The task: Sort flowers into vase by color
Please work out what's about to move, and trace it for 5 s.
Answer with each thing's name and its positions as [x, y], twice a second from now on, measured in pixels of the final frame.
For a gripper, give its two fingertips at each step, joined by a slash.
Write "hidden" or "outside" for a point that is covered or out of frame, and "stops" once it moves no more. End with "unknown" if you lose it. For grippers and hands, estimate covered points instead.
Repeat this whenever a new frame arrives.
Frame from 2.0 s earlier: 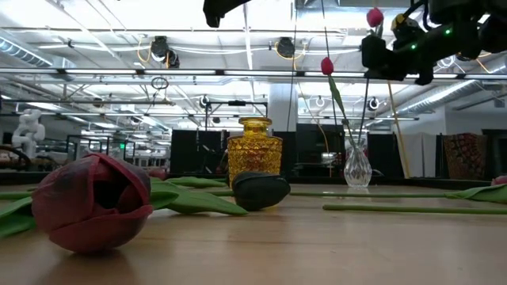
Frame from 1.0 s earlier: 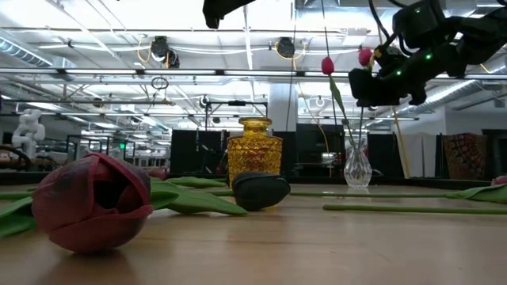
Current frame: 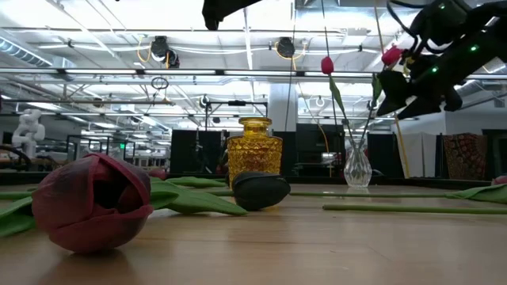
red tulip with green stem: [432, 210] [432, 210] [432, 210] [432, 210] [432, 210] [432, 210] [432, 210] [432, 210] [429, 199] [417, 140] [404, 57]
robot's left gripper: outside outside outside outside [456, 81]/outside [448, 128]/[497, 115] [434, 181]/[462, 187] [412, 210]/[422, 216] [399, 216]/[399, 217] [380, 152]/[380, 152] [326, 18]/[326, 18]
robot's right gripper: [377, 115]/[396, 118] [388, 110]/[401, 121] [396, 87]/[400, 107] [398, 28]/[391, 59] [404, 18]/[395, 51] [405, 16]/[396, 48] [404, 18]/[395, 49] [404, 17]/[395, 49] [404, 17]/[395, 48] [404, 17]/[395, 48] [404, 40]/[397, 65]

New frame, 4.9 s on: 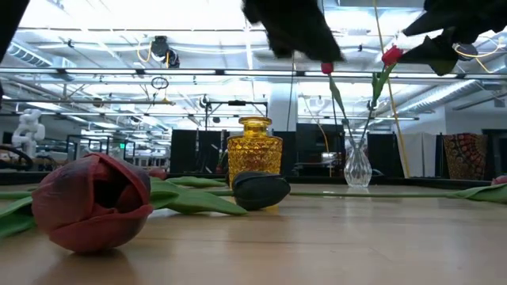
red tulip with green stem: [404, 57] hidden hidden hidden hidden hidden hidden [364, 13] [357, 27] [349, 36] [338, 39]
robot's left gripper: [334, 58]/[334, 58] outside outside outside outside outside outside [240, 14]/[249, 11] [243, 19]/[252, 16] stops
robot's right gripper: [404, 37]/[396, 62] [400, 63]/[395, 84] [379, 1]/[364, 32] outside outside outside outside outside outside [347, 19]/[347, 19] [340, 23]/[340, 23]

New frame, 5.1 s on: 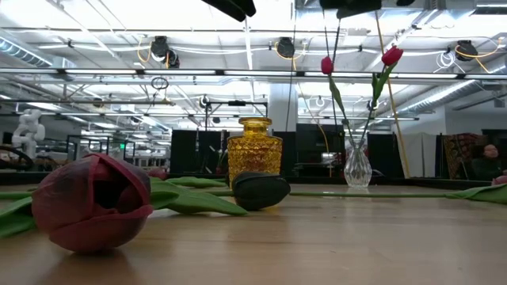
red tulip with green stem: [336, 40] [334, 41] [316, 35] [351, 43] [354, 61] [350, 71] [349, 74] [349, 82] [349, 90] [348, 97] [348, 97]
robot's left gripper: [243, 19]/[252, 14] [247, 16]/[256, 10] [251, 13]/[261, 6] [250, 12]/[261, 5] [251, 12]/[261, 5] [250, 12]/[261, 5] [250, 12]/[261, 5] [250, 12]/[261, 5] [250, 13]/[260, 6] [250, 13]/[260, 6] [245, 21]/[254, 16]
robot's right gripper: [339, 17]/[339, 17] [340, 16]/[340, 16] outside [363, 31]/[363, 31] [351, 60]/[352, 60] [348, 80]/[348, 80] [347, 82]/[347, 82] [344, 94]/[344, 94] [347, 104]/[353, 101] [364, 102]/[375, 97] [383, 66]/[394, 72]

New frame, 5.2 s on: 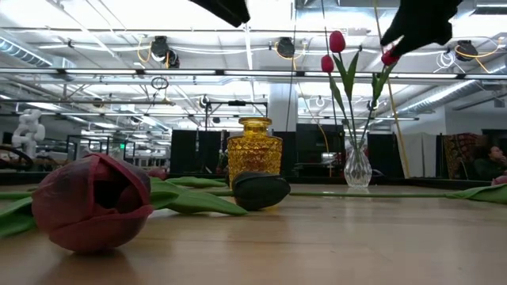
black tulip with green stem: [400, 195] [400, 195] [400, 195] [400, 195] [400, 195] [400, 195] [400, 195] [400, 195] [400, 195] [402, 172] [404, 134]
robot's left gripper: [239, 23]/[247, 19] [220, 30]/[225, 29] [186, 85]/[194, 91] [162, 116]/[166, 121] [180, 66]/[173, 45] [133, 86]/[115, 65] [128, 130]/[107, 131] [151, 128]/[136, 126] [159, 122]/[147, 119] [165, 122]/[155, 120] [266, 38]/[275, 19]
robot's right gripper: [381, 46]/[389, 58] [379, 1]/[355, 26] outside/[340, 17] [353, 8]/[338, 23] [364, 28]/[348, 42] [373, 46]/[359, 60] [379, 57]/[369, 73] [485, 152]/[460, 158] [496, 199]/[467, 191] [481, 210]/[471, 207] [486, 133]/[483, 134]

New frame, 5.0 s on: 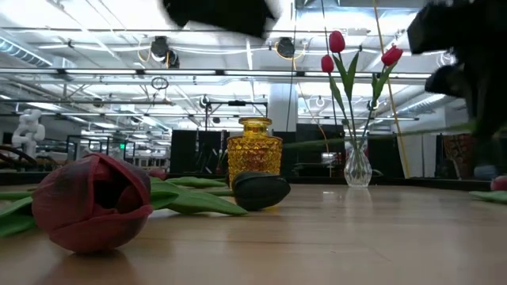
black tulip with green stem: [404, 134] [409, 72] [412, 50] [408, 51] [402, 52] [317, 54] [279, 10] hidden hidden hidden hidden
robot's left gripper: [266, 38]/[275, 19] outside [352, 64]/[376, 55] [351, 74]/[361, 70] [346, 72]/[346, 71] [262, 53]/[262, 53] [206, 5]/[206, 5] outside outside outside outside
robot's right gripper: [486, 133]/[483, 134] [455, 62]/[454, 63] [445, 62]/[444, 63] [440, 60]/[439, 61] [423, 60]/[418, 65] [384, 29]/[375, 40] outside outside outside outside outside

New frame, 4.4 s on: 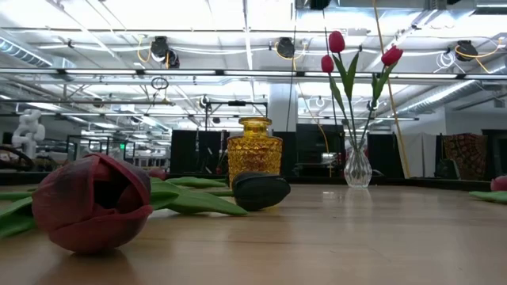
black tulip with green stem: hidden hidden hidden hidden hidden [248, 16] [278, 41] [283, 53] [289, 55] [286, 54] [268, 49]
robot's right gripper: outside outside outside outside outside outside outside outside outside outside outside/[318, 4]

